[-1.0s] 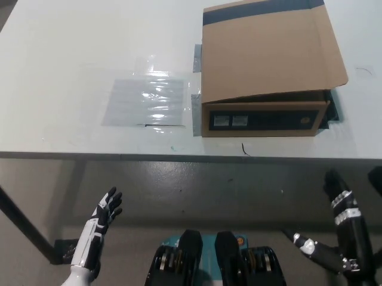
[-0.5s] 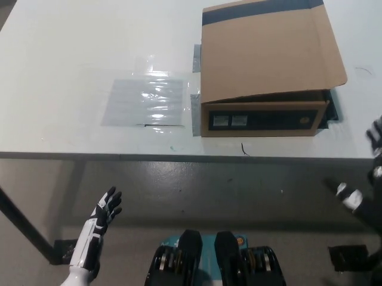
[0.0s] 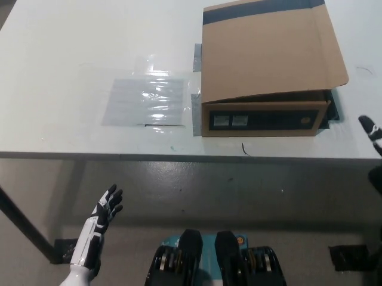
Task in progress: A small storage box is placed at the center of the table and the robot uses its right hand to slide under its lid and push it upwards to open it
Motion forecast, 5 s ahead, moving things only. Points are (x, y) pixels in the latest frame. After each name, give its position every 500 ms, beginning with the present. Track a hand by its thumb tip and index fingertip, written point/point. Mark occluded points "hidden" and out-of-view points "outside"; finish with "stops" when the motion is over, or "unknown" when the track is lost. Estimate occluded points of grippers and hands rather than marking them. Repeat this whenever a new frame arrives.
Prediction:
right robot hand: (361, 118)/(381, 92) (356, 89)/(377, 72) (343, 80)/(353, 69) (343, 72)/(345, 63) (351, 71)/(353, 65) (362, 63)/(366, 60) (340, 76)/(353, 70) (339, 64)/(350, 55) (343, 52)/(349, 39) (322, 57)/(329, 51) (289, 49)/(290, 49)

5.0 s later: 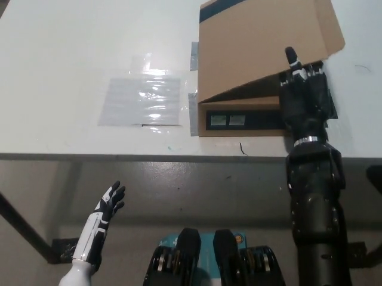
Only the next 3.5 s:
brown cardboard box with hinged lid: (264, 66) (258, 68) (218, 63) (204, 61) (211, 62) stops
right robot hand: (289, 49)/(290, 49) (251, 29)/(254, 34) (175, 69)/(187, 58) (144, 71)/(160, 64) (134, 52)/(154, 41) (173, 0)/(200, 0) (329, 79)/(368, 0) (335, 232)/(378, 154)

